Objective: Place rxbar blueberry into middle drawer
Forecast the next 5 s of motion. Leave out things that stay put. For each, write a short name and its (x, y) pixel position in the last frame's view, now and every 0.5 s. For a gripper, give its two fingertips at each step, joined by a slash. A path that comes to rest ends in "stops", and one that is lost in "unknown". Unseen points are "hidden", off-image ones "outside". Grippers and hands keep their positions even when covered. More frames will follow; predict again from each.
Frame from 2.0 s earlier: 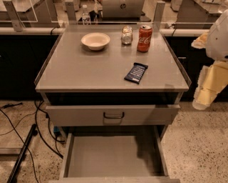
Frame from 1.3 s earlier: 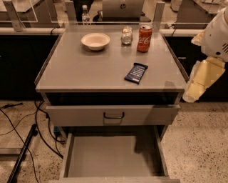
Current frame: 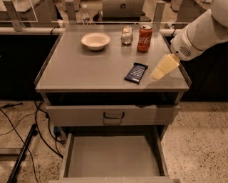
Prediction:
robot gripper with yellow fingers: (153, 80)/(154, 72) (151, 80)/(152, 72) (144, 81)/(145, 73) (138, 82)/(140, 73) (134, 83)/(136, 73) (131, 84)/(134, 73) (129, 86)/(133, 73) (129, 84)/(133, 72) (129, 81)/(133, 72) (129, 79)/(134, 70) (131, 76)/(135, 68)

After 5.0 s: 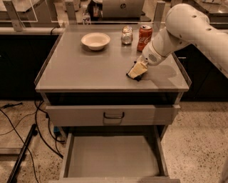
dark blue rxbar blueberry: (137, 71) (139, 72) (145, 73) (149, 80) (153, 88) (154, 106) (154, 127) (148, 144) (148, 145) (142, 146) (137, 147)
robot gripper with yellow fingers: (131, 76)/(135, 68) (133, 76)/(137, 68) (139, 78)/(144, 68) (143, 87)/(147, 73) (146, 95)/(151, 77) (149, 114)/(153, 94) (148, 136)/(152, 114) (141, 152)/(145, 129) (140, 153)/(145, 130) (135, 154)/(139, 133) (130, 156)/(134, 135)

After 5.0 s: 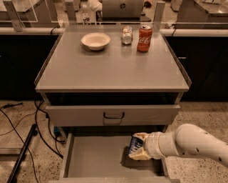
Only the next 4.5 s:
dark blue rxbar blueberry: (137, 147) (130, 151) (129, 153) (123, 152) (116, 149) (114, 150) (112, 150) (112, 151) (112, 151) (111, 153)
robot gripper with yellow fingers: (130, 156)/(134, 135) (123, 159)/(127, 139) (123, 161)/(126, 142) (117, 160)/(121, 141) (111, 156)/(115, 139) (109, 156)/(113, 140) (107, 156)/(110, 140) (107, 157)/(111, 141) (107, 157)/(111, 141) (107, 160)/(110, 142)

